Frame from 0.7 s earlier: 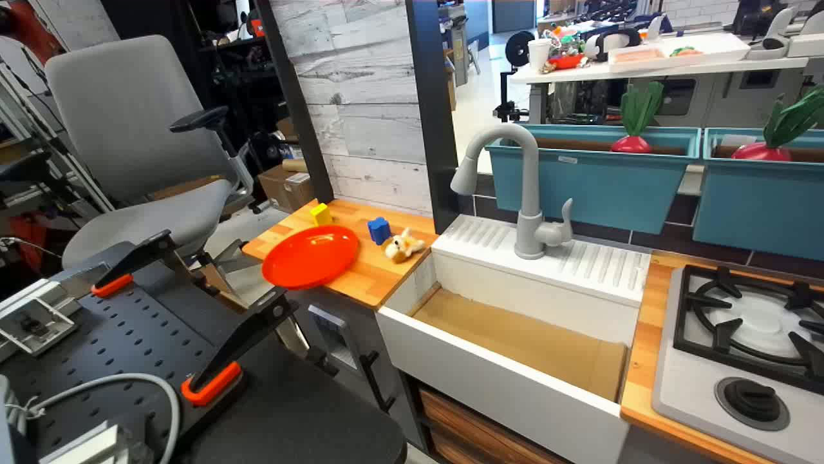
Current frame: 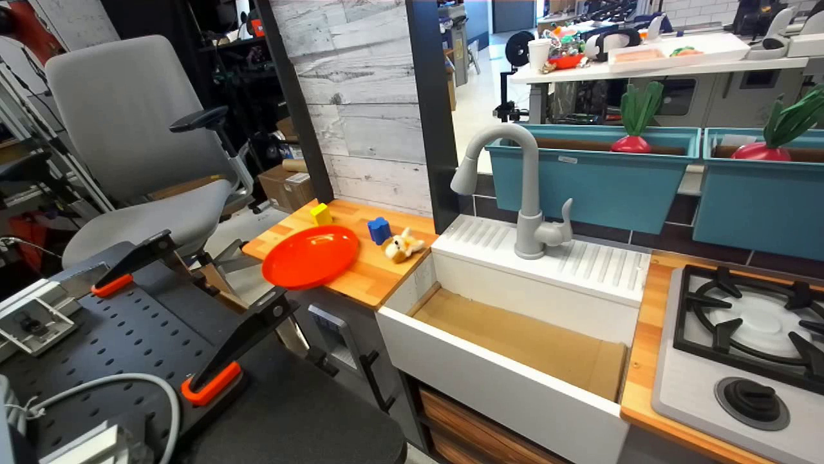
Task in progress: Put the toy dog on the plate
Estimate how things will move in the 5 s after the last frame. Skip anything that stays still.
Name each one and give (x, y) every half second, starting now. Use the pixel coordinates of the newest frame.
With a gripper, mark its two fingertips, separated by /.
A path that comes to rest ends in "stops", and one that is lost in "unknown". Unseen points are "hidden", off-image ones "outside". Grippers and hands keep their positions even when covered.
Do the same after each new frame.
small tan plush dog: (404, 246) (404, 246) (404, 246) (404, 246) (404, 246) (404, 246) (404, 246) (404, 246) (397, 242) (385, 233) (372, 224)
gripper: outside outside (169, 44)/(128, 36) (288, 128)/(256, 111) (312, 143)/(280, 125) (357, 183)/(330, 163) (404, 233)/(379, 211) (416, 254)/(393, 231) (416, 257)/(401, 243) (416, 256)/(411, 252) (393, 235)/(389, 232)

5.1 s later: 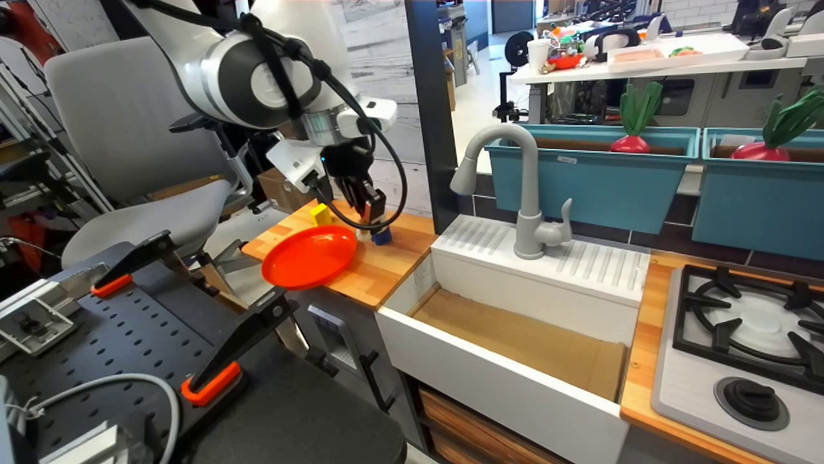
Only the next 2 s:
small tan plush dog: (368, 222) (333, 226) (313, 236) (315, 244) (315, 245)
gripper: (377, 232)/(373, 229) (325, 232)/(321, 230) (317, 245)/(313, 243) (324, 252)/(311, 246) (305, 223)/(279, 213)

